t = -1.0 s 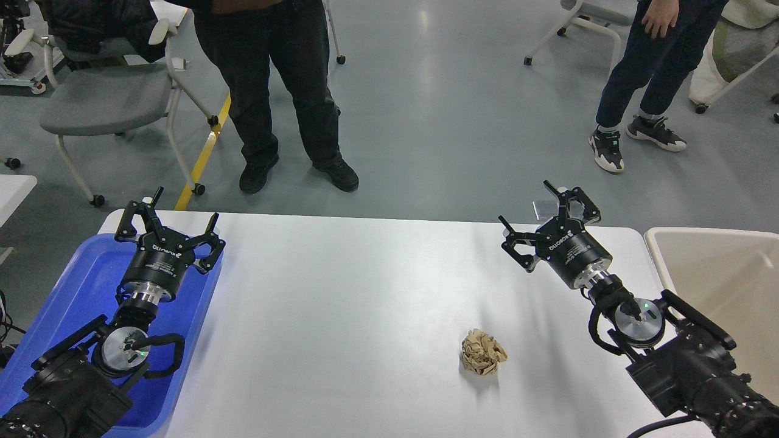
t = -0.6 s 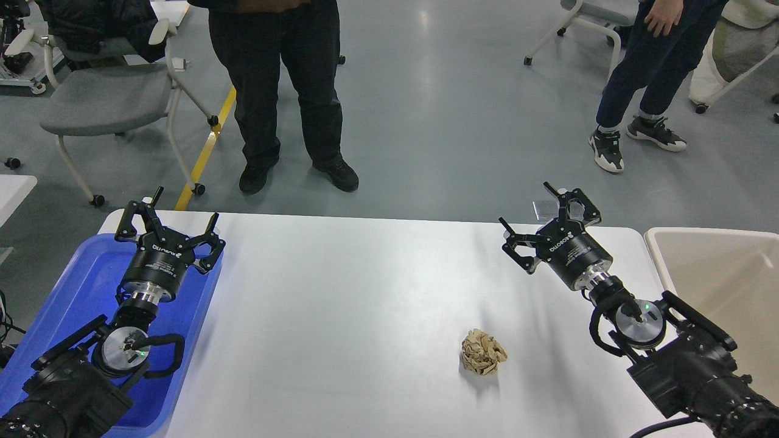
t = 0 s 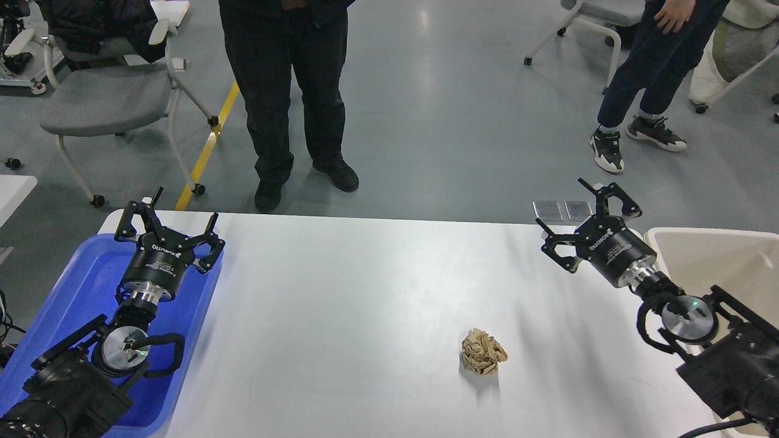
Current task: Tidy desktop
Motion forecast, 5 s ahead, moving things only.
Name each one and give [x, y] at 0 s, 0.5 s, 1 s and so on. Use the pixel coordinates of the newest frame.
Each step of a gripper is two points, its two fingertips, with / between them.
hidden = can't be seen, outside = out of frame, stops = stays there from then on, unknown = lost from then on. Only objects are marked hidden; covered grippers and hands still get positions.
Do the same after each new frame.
robot's right gripper: [590, 178]/[550, 213] [746, 136]/[693, 180] outside/[761, 149] [682, 66]/[666, 130] [485, 171]/[508, 194] [425, 231]/[460, 231] [427, 282]/[465, 268] [419, 307]/[457, 294] [444, 314]/[482, 304] [452, 337]/[490, 328] [462, 341]/[480, 337]

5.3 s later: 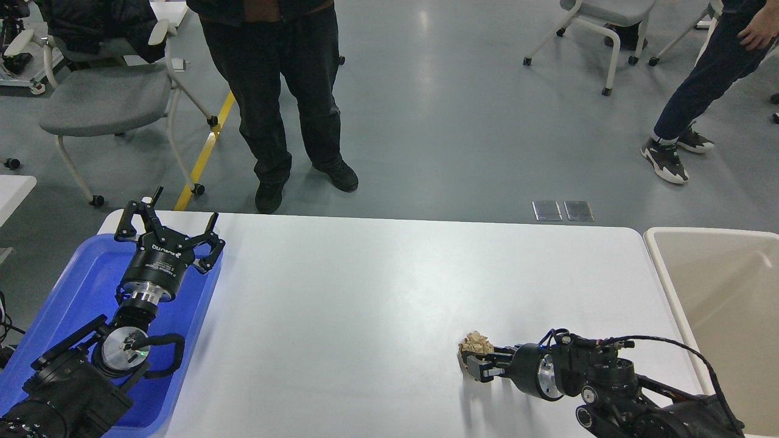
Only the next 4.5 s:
crumpled brown paper ball: [477, 352] [512, 313] [584, 226] [706, 157] hidden [744, 309] [748, 320] [752, 328] hidden hidden
robot's right gripper: [469, 347]/[469, 347] [491, 315]/[491, 315] [562, 222]/[562, 222] [710, 132]/[710, 132] outside [776, 299]/[776, 299] [775, 321]/[760, 341] outside/[769, 358] [770, 269]/[744, 311] [694, 175]/[654, 211]

